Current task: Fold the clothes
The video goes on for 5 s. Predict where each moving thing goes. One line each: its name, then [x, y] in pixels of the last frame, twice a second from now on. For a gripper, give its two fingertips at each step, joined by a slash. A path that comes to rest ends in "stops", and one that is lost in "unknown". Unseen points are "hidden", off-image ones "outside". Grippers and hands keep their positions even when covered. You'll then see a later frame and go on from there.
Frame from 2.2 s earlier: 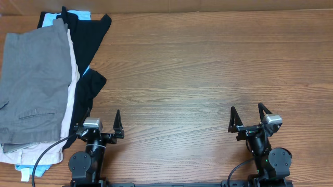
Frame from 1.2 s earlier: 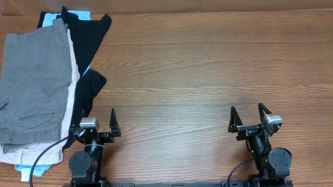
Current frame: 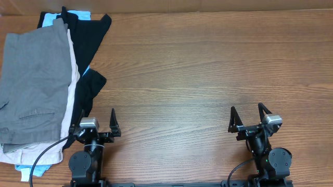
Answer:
robot's left gripper: [85, 111]/[113, 109] [85, 111]/[113, 109] [85, 111]/[113, 109] [95, 108]/[122, 112] [92, 95]/[121, 99] [93, 79]/[120, 79] [87, 84]/[114, 83] [33, 115]/[61, 103] [43, 115]/[62, 111] [48, 119]/[65, 115] [54, 119]/[63, 117]
robot's right gripper: [233, 107]/[258, 104] [233, 107]/[258, 104] [233, 107]/[259, 103] [227, 110]/[252, 100] [226, 104]/[251, 92] [221, 78]/[245, 73] [205, 77]/[223, 75] stops

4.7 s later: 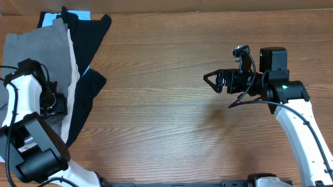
grey shorts: [34, 86] [34, 86] [34, 82] [53, 78] [107, 73] [154, 69] [168, 66] stops
robot's left gripper: [49, 119]/[66, 116] [57, 117]/[60, 116] [55, 107]/[56, 107] [79, 67]/[79, 67] [162, 55]/[162, 55] [211, 53]/[212, 54] [191, 50]/[211, 68] [187, 77]/[200, 98] [202, 93]/[207, 117] [202, 90]/[206, 111] [206, 94]/[206, 94]
robot's right gripper: [204, 78]/[222, 76] [205, 77]/[223, 76] [205, 77]/[223, 75] [217, 71]/[232, 72] [258, 64]/[274, 71] [270, 66]/[285, 77] [273, 66]/[290, 79] [289, 70]/[305, 88] [287, 72]/[303, 90] [287, 73]/[302, 91] [284, 76]/[299, 95]

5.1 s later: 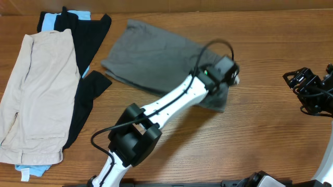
grey shorts: [168, 66] [176, 66] [178, 65] [178, 65] [178, 65] [177, 66] [190, 49] [216, 65] [208, 99] [196, 99] [186, 87]
robot's left gripper: [209, 85]/[209, 85] [217, 47]/[217, 48] [213, 39]/[213, 39] [211, 36]/[211, 36] [211, 37]/[211, 37] [209, 31]/[209, 31] outside [135, 6]/[135, 6] [127, 57]/[127, 57] [141, 56]/[142, 56] [143, 27]/[143, 27]
robot's right gripper: [284, 76]/[298, 95] [254, 82]/[268, 95] [228, 97]/[243, 105] [227, 98]/[242, 108] [222, 94]/[234, 103] [222, 100]/[222, 100] [254, 54]/[254, 54] [320, 54]/[321, 54] [311, 76]/[311, 76] [269, 74]/[269, 74] [238, 47]/[238, 47]

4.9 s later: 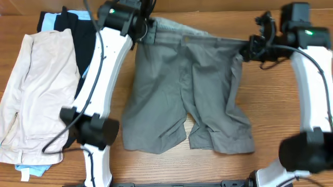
grey shorts: [186, 89] [186, 79] stops
robot's left gripper: [142, 33]/[142, 33] [125, 9]/[148, 9] [115, 6]/[144, 8] [98, 35]/[131, 39] [133, 66]/[160, 72] [164, 106]/[179, 114] [160, 112]/[169, 118] [164, 119]/[171, 123] [169, 120]/[169, 120] [170, 119]/[170, 119] [171, 124]/[185, 134]
robot's right gripper: [241, 51]/[242, 51] [235, 29]/[255, 32] [240, 31]/[263, 39] [252, 46]/[279, 57] [261, 62]/[291, 74] [259, 61]/[289, 73] [258, 62]/[287, 74] [259, 61]/[288, 73] stops

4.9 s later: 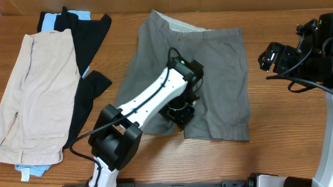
grey shorts: [187, 81] [186, 81] [186, 81] [186, 81] [197, 85] [215, 89] [221, 90] [220, 90] [201, 90] [181, 92] [179, 94]
robot's left gripper: [170, 123]/[182, 131] [161, 77]/[181, 86] [134, 51]/[159, 57] [129, 47]/[155, 53] [129, 47]/[154, 53] [142, 37]/[165, 43] [157, 27]/[177, 35] [178, 44]/[182, 46] [134, 59]/[134, 59] [113, 79]/[119, 79] [91, 44]/[119, 42]
robot's right gripper: [259, 59]/[289, 71] [253, 63]/[280, 74] [238, 86]/[261, 97] [237, 97]/[249, 103] [254, 103]/[254, 103] [284, 94]/[284, 95] [300, 67]/[314, 88] [280, 66]/[297, 85] [256, 67]/[276, 83] [227, 80]/[248, 92] [209, 96]/[233, 106]

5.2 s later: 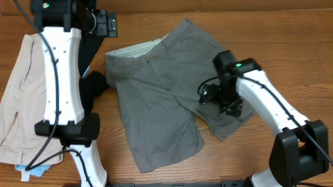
grey shorts: [179, 94] [179, 94] [179, 93] [178, 91] [190, 87] [197, 85] [197, 86] [197, 86] [197, 86] [194, 85] [190, 83]
robot's left gripper: [83, 30]/[114, 28] [84, 29]/[115, 29] [85, 27]/[116, 27] [93, 26]/[123, 26] [104, 31]/[132, 32] [107, 36]/[134, 37] [113, 35]/[138, 40] [136, 65]/[152, 74] [138, 64]/[152, 74] [138, 66]/[150, 75] [141, 75]/[141, 75]
robot's right gripper: [201, 105]/[226, 114] [193, 113]/[216, 121] [202, 111]/[223, 122] [217, 96]/[234, 111] [236, 69]/[253, 83] [245, 81]/[265, 94] [242, 88]/[262, 101] [247, 66]/[270, 79] [246, 64]/[270, 77] stops

